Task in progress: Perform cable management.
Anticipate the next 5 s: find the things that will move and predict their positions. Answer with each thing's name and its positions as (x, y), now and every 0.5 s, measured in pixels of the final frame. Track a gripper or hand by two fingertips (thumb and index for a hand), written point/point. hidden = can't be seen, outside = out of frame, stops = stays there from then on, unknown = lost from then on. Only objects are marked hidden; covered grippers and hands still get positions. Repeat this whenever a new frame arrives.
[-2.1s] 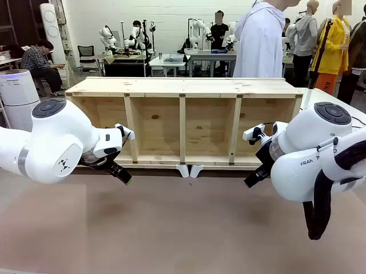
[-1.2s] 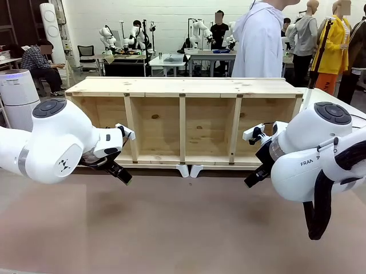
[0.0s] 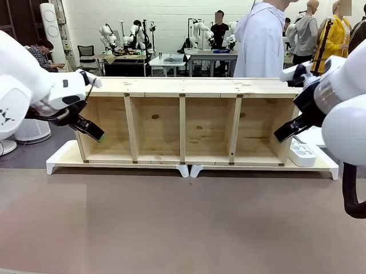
black power cable with plug: hidden (335, 126) (336, 126) (337, 126) (337, 126) (337, 126) (337, 126) (335, 128) (218, 31) (144, 31) hidden
hand on the left: outside outside outside outside outside outside outside outside (220, 32)/(222, 37) (144, 29)/(149, 34) outside
robot's left gripper: (100, 138)/(78, 127) (77, 129)/(53, 122) (69, 121)/(45, 114) stops
robot's right gripper: (304, 127)/(278, 139) (324, 114)/(292, 125) (328, 117)/(295, 126) stops

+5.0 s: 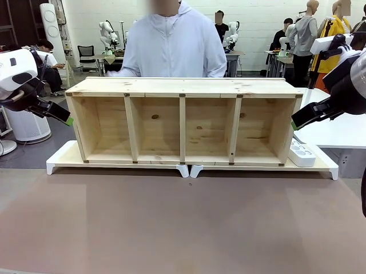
black power cable with plug: hidden hidden hidden hidden hidden hidden (132, 171) (133, 178) (134, 185) (135, 190) (134, 192)

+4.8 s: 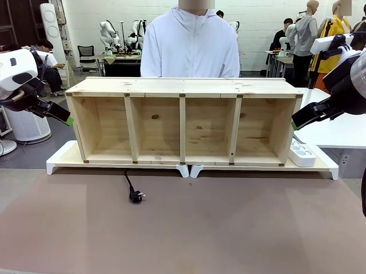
robot's right gripper: (329, 116)/(296, 125) (329, 116)/(296, 125) (329, 116)/(296, 125) (284, 121)/(259, 132) (230, 131)/(211, 141) (205, 138)/(185, 145) (193, 140)/(170, 143) (176, 151)/(152, 156) (159, 160)/(136, 165) (152, 174)/(130, 180) (146, 180)/(124, 186)

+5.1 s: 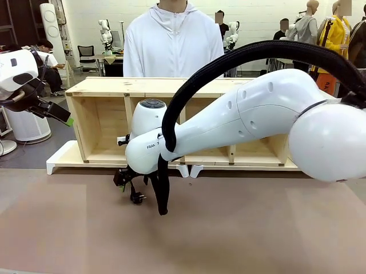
black power cable with plug: (135, 193) (135, 193) (135, 193) (135, 193) (135, 193) (135, 193) (138, 193) (141, 194) (143, 195) stops
robot's right gripper: (145, 182)/(123, 188) (145, 183)/(123, 189) (148, 186)/(125, 191) (150, 187)/(127, 192) (150, 187)/(127, 192) (149, 187)/(128, 192) (144, 188)/(136, 190) (141, 189)/(140, 189) (147, 193)/(145, 193) stops

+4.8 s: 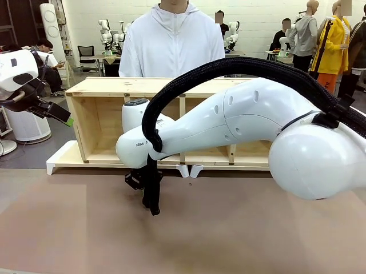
black power cable with plug: (146, 196) (146, 196) (146, 196) (155, 200) (166, 204) (184, 213) (188, 216) (191, 222) (213, 211) (238, 196) (264, 180)
robot's right gripper: (147, 193)/(145, 194) (147, 193)/(145, 194) (147, 193)/(146, 193) (151, 196)/(150, 196) (167, 205)/(165, 205) (188, 219)/(186, 219) (191, 221)/(189, 221) (192, 227)/(191, 227) (237, 257)/(235, 256) (278, 233)/(275, 232) (316, 203)/(313, 203)

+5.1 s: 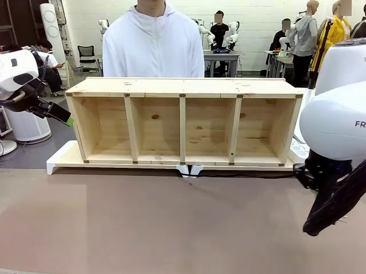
black power cable with plug: (269, 178) (274, 176) (274, 175) (271, 162) (277, 152) (278, 143) (280, 139) (280, 139) (279, 140) stops
robot's right gripper: (322, 200)/(319, 200) (338, 195)/(335, 194) (337, 195)/(334, 195) outside/(364, 170) outside/(365, 147) (353, 133)/(351, 134) (349, 131)/(347, 131) (345, 132)/(344, 133) (336, 125)/(335, 125) (326, 120)/(325, 120) (326, 119)/(325, 119)

